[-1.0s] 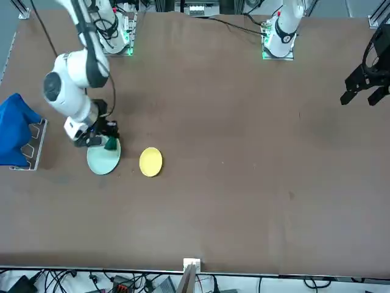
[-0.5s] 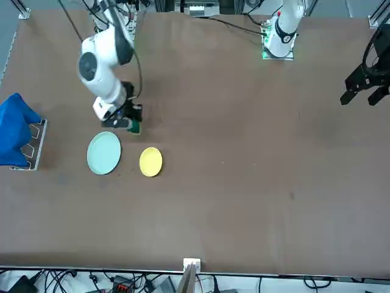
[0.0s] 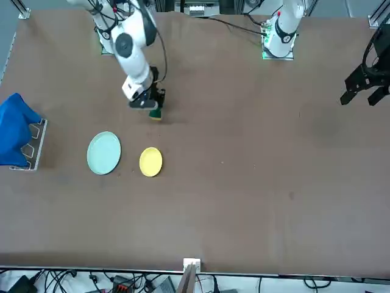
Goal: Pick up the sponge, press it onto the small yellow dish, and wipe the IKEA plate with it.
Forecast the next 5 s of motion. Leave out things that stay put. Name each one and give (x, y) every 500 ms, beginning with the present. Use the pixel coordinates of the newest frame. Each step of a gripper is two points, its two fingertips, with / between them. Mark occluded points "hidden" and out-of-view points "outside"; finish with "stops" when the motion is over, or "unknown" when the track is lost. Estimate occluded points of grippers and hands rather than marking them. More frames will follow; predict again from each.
green and yellow sponge: (156, 110) (163, 101) (163, 102) (161, 104) (160, 106) stops
left gripper: (152, 107)/(162, 107) (159, 100)/(169, 100) (159, 102)/(168, 101) (157, 105)/(167, 104) (156, 106)/(167, 105) (155, 107)/(170, 106) (153, 108)/(168, 107) (144, 106)/(155, 109) (115, 109)/(128, 113) (80, 114)/(92, 118) (53, 114)/(62, 118)

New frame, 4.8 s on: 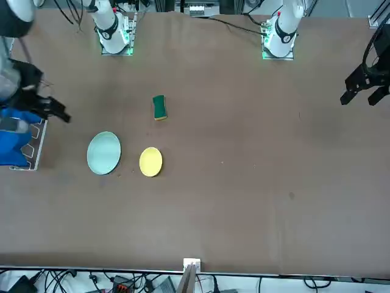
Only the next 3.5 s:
left gripper: (60, 116)/(69, 121) (46, 111)/(55, 115) (38, 107)/(45, 110) (42, 105)/(48, 108) stops

